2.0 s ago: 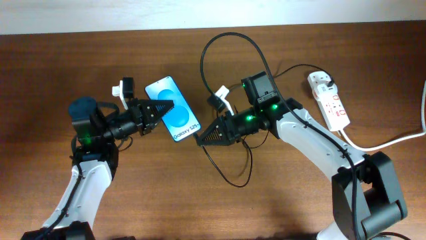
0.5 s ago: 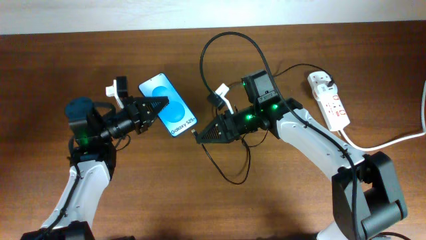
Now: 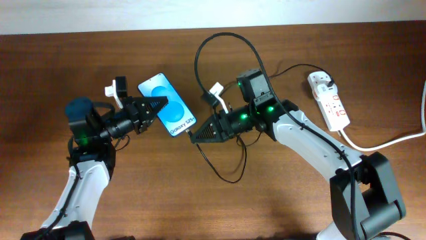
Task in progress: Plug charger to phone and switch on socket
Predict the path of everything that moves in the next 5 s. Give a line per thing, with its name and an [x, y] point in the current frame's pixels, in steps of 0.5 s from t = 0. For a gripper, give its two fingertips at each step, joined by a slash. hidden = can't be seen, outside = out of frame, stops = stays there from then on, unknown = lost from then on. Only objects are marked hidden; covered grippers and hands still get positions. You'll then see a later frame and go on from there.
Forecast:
robot's right gripper: [192, 140]/[192, 140] [193, 141]/[193, 141] [193, 140]/[193, 140] [192, 140]/[192, 140] [191, 143]/[191, 143] [190, 142]/[191, 143] [190, 142]/[191, 142] [190, 141]/[190, 141] [187, 139]/[187, 139] stops

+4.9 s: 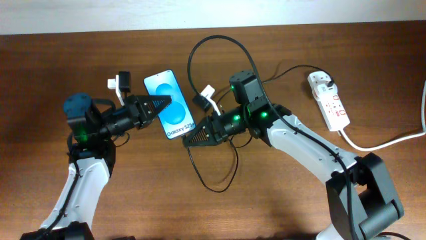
blue-screen smartphone: [170, 104] [176, 100] [181, 114] [184, 127] [185, 124] [194, 123] [202, 127] stops
black charging cable: [236, 123] [238, 122] [239, 130] [239, 131] [243, 131] [246, 132] stops
robot's left gripper: [172, 100]/[172, 100] [181, 96]/[181, 96] [182, 108]/[182, 108] [187, 123]/[187, 123] [181, 110]/[181, 110] [202, 111]/[202, 111] [202, 123]/[205, 122] [194, 128]/[201, 125] [169, 128]/[193, 125] [88, 197]/[132, 192] [48, 222]/[96, 206]
robot's right gripper: [185, 142]/[185, 142] [192, 136]/[192, 136] [193, 125]/[194, 126] [215, 103]/[220, 102] [229, 137]/[235, 138] [251, 145]/[259, 147] [255, 148]/[268, 150] [252, 148]/[271, 150] [256, 148]/[280, 149] [297, 130]/[329, 141] [339, 100]/[339, 100]

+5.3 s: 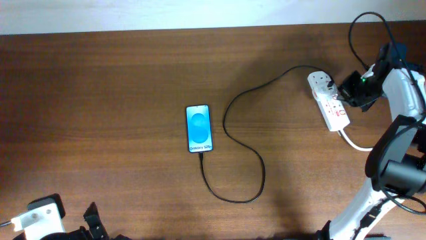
robot's left gripper: [46, 223]/[94, 207] [46, 223]/[94, 207] [46, 223]/[94, 207] outside outside/[70, 238] outside/[70, 238] outside/[70, 238] outside/[70, 238] outside/[70, 238] outside/[71, 237] outside/[45, 225]
robot's right gripper: [338, 98]/[338, 98] [336, 96]/[336, 96] [350, 83]/[350, 83] [359, 83]/[359, 83] [337, 95]/[337, 95] [333, 98]/[333, 98] [342, 88]/[342, 88] [334, 98]/[334, 98] [326, 103]/[326, 104] [359, 98]/[359, 98] [355, 115]/[355, 115]

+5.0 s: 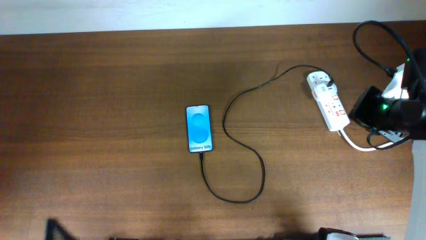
robot's left gripper: outside/[45, 225] [96, 154]/[121, 141] [100, 160]/[125, 145] [100, 160]/[125, 145] [100, 160]/[125, 145] [100, 160]/[125, 145] [100, 160]/[125, 145] [106, 155]/[139, 147] [112, 151]/[149, 152] stops
robot's right gripper: [355, 115]/[355, 115] [354, 124]/[354, 124] [354, 165]/[394, 187] [333, 142]/[380, 138] [311, 137]/[349, 133] [302, 145]/[337, 144] stops

